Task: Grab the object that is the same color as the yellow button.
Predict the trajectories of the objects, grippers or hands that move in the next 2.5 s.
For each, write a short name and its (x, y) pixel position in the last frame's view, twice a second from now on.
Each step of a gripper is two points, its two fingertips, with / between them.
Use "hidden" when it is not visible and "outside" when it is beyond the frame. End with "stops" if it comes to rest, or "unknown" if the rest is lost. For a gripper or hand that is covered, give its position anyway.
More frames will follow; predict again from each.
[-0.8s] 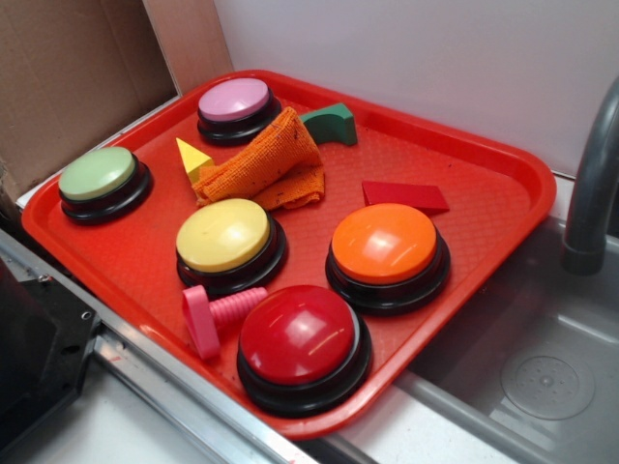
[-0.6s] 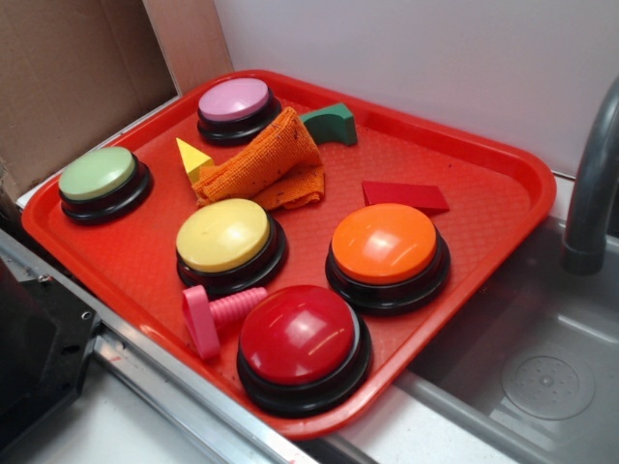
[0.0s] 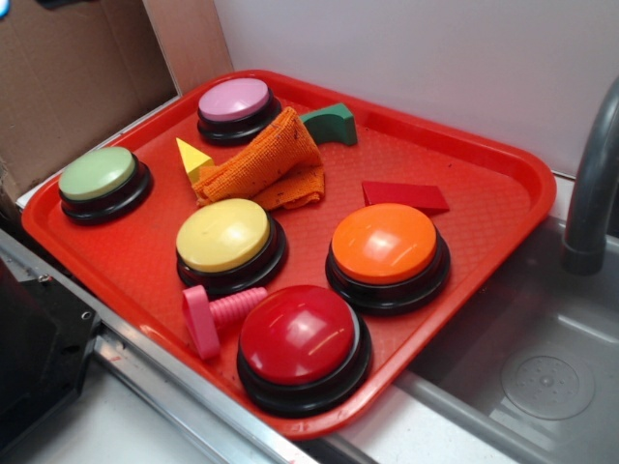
yellow triangular block: (197, 165) (197, 165) (197, 165) (197, 165) (198, 166) (197, 144)
robot's right gripper: (10, 18)/(83, 3) (99, 74)/(175, 39) (149, 132)/(209, 95) (173, 170)/(230, 136) (181, 190)/(228, 165) (191, 174)/(230, 159)

